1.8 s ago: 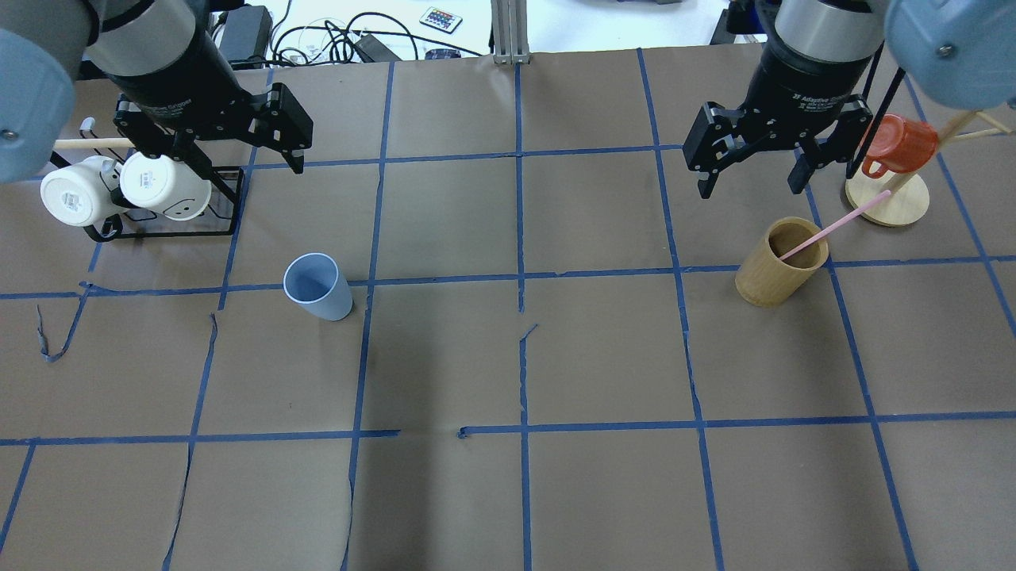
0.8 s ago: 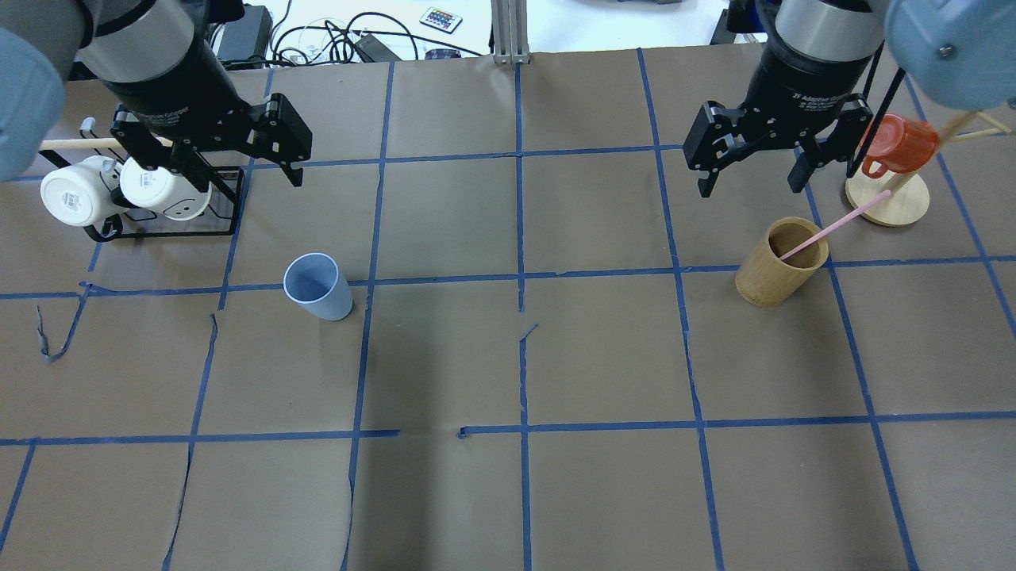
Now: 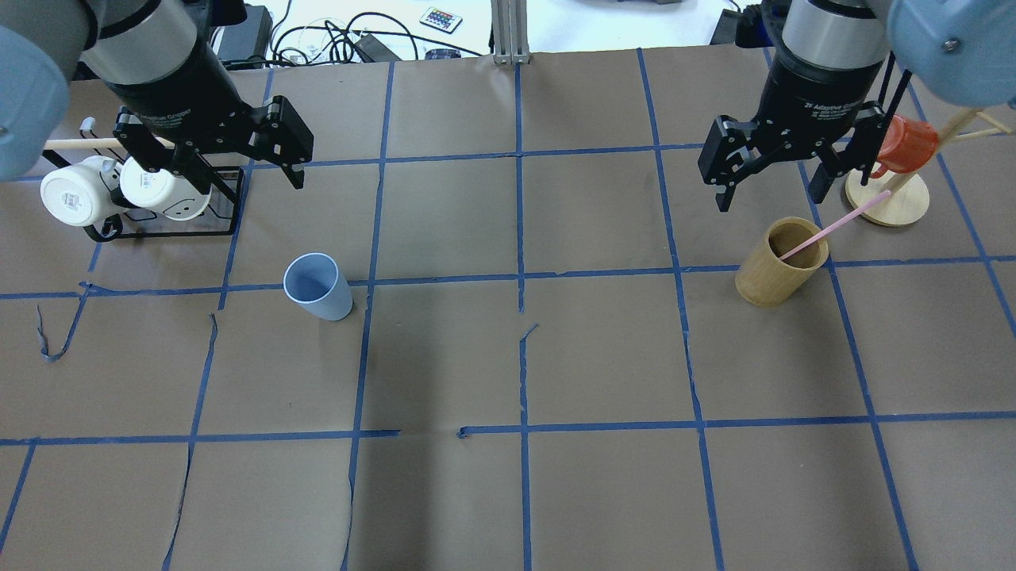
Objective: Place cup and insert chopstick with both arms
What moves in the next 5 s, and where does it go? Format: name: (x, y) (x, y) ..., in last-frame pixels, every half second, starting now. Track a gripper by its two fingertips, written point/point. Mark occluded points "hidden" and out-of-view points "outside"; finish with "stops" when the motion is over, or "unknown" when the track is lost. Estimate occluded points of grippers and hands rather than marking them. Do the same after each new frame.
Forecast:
light blue cup: (319, 287) (319, 287) (319, 287) (319, 287) (319, 287) (319, 287) (319, 287) (319, 287) (320, 287) (327, 284) (387, 260)
robot's left gripper: (212, 188)/(297, 181) (212, 189)/(297, 182) (212, 188)/(297, 181) (210, 188)/(295, 182) (212, 191)/(296, 186) (204, 225)/(278, 225) (229, 254)/(294, 253) (246, 279)/(308, 277) (264, 288)/(315, 286) (294, 297)/(308, 296) (344, 263)/(347, 262)
robot's right gripper: (724, 205)/(809, 198) (725, 215)/(809, 207) (724, 221)/(808, 214) (720, 222)/(805, 216) (719, 221)/(804, 214) (736, 225)/(816, 213) (798, 250)/(858, 218) (827, 240)/(866, 193) (845, 233)/(869, 182) (854, 232)/(873, 179) (853, 220)/(868, 166)

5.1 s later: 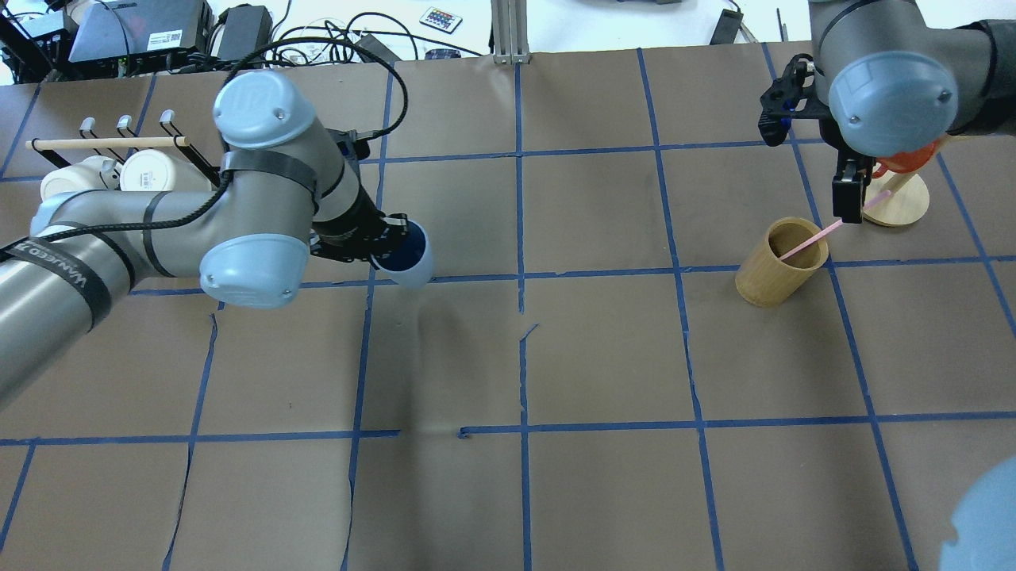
light blue cup: (403, 254) (479, 275) (500, 283) (511, 288) stops
pink chopstick: (825, 232) (825, 232) (825, 232) (823, 231) (820, 226) (820, 223) (830, 220) (849, 195) (808, 175) (688, 183) (595, 205)
robot's left gripper: (377, 263)/(380, 262) (458, 286)/(461, 285) (483, 296)/(486, 295) (488, 299)/(491, 298) (470, 267)/(507, 249) (370, 202)/(437, 188) (252, 165)/(328, 159) (221, 154)/(300, 149) stops
robot's right gripper: (853, 218)/(867, 166) (857, 227)/(869, 178) (871, 236)/(879, 196) (875, 225)/(878, 210) (868, 221)/(870, 213) (875, 213)/(876, 210) (885, 210)/(885, 207) (933, 174)/(933, 171) (912, 139)/(912, 136) (745, 171)/(747, 167) (624, 209)/(627, 205)

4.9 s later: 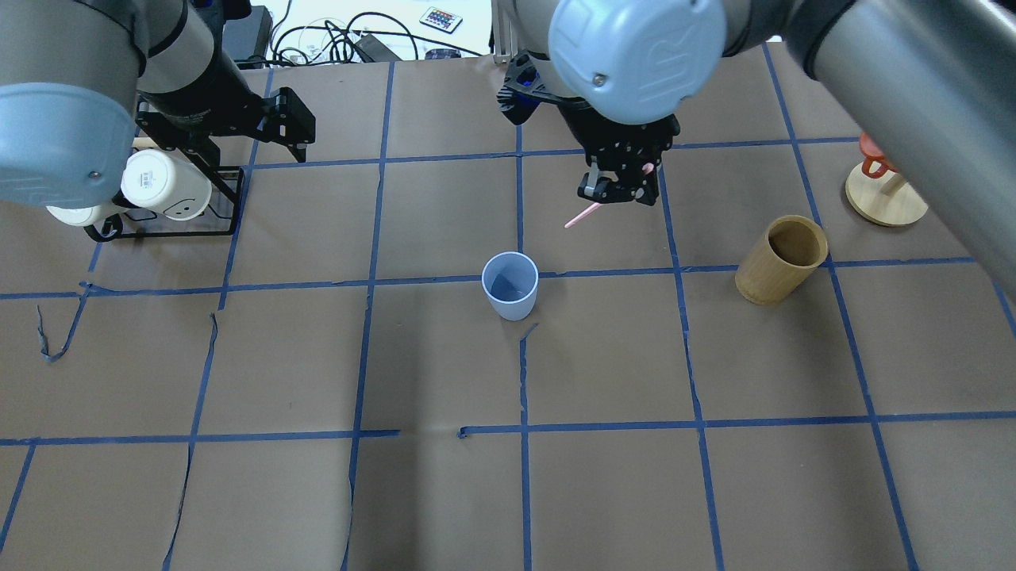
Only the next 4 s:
pink chopstick: (608, 197) (561, 228) (548, 243) (539, 267) (531, 290) stops
robot's right gripper: (649, 201)/(652, 197) (593, 235)/(596, 232) (583, 252)/(586, 248) (577, 258)/(580, 254) (555, 266)/(587, 226) (596, 196)/(656, 142) (738, 95)/(816, 73) (776, 94)/(862, 85) (718, 138)/(803, 133)

